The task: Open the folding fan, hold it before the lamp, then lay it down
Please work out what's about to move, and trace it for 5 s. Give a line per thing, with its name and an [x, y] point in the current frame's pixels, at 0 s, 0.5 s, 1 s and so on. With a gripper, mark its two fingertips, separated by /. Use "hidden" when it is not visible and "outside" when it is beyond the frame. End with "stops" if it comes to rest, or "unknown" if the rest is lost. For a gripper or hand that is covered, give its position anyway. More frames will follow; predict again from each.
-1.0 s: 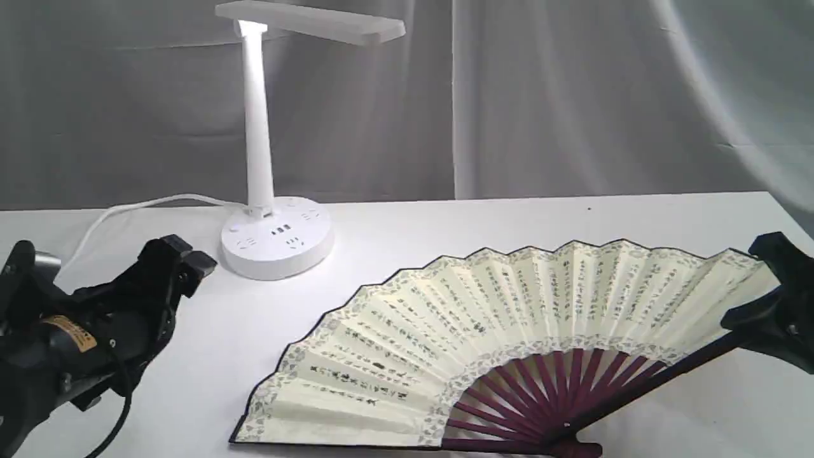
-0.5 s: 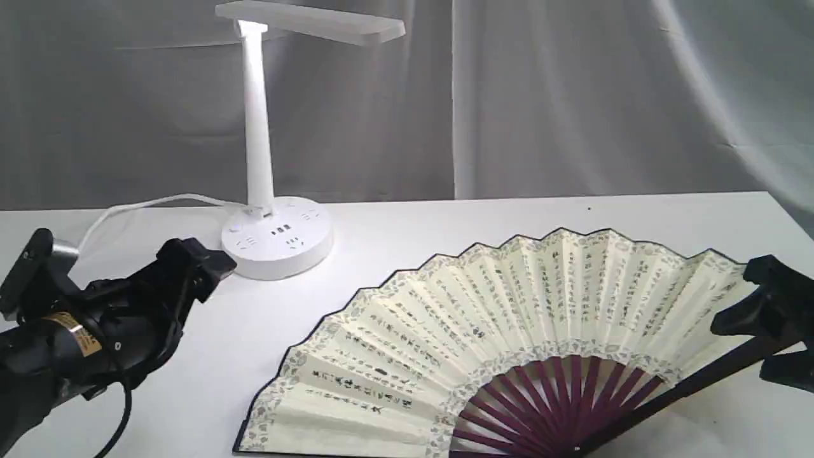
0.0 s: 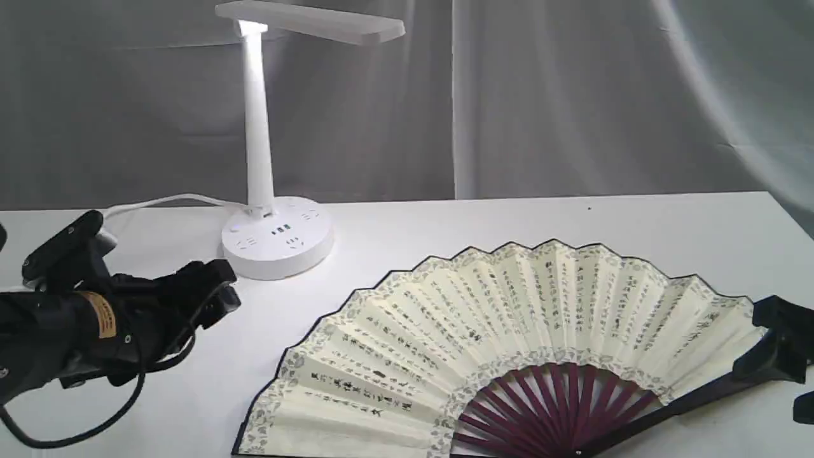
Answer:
left gripper: [229, 267]/[237, 302] [202, 276]/[184, 324] [174, 285]/[131, 347] [150, 296]/[86, 367] [137, 313]/[73, 375] [101, 264]/[42, 319] [70, 226]/[19, 279] outside outside outside outside
right gripper: [734, 370]/[795, 412] [713, 343]/[771, 390] [692, 316]/[748, 368] [679, 296]/[733, 353] [696, 308]/[757, 366] [720, 275]/[779, 329] [744, 242]/[799, 294] outside outside outside outside

